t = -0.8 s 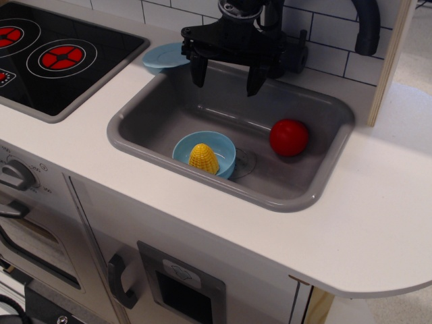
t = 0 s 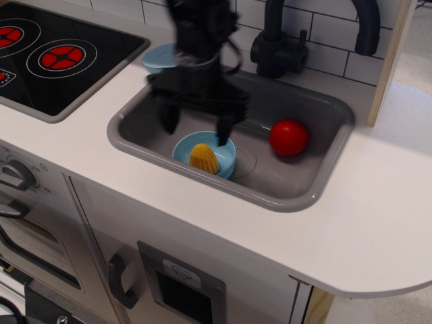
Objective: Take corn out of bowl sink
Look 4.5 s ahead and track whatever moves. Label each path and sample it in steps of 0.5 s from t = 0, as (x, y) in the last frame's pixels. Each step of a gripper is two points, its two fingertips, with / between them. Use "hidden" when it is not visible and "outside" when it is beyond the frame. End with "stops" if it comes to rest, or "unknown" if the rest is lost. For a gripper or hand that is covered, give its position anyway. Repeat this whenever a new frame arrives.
yellow toy corn: (203, 161) (203, 161) (202, 160) (199, 160) (201, 147) (189, 128) (178, 109) (180, 106) (194, 119) (200, 125)
black robot gripper: (170, 133)/(221, 145) (162, 142)/(210, 154) (163, 149)/(210, 162) (177, 158)/(209, 167) (184, 143)/(213, 149) (173, 125)/(201, 129) (162, 107)/(190, 109) (163, 102)/(193, 105) (161, 105)/(203, 109) (160, 107)/(207, 111)

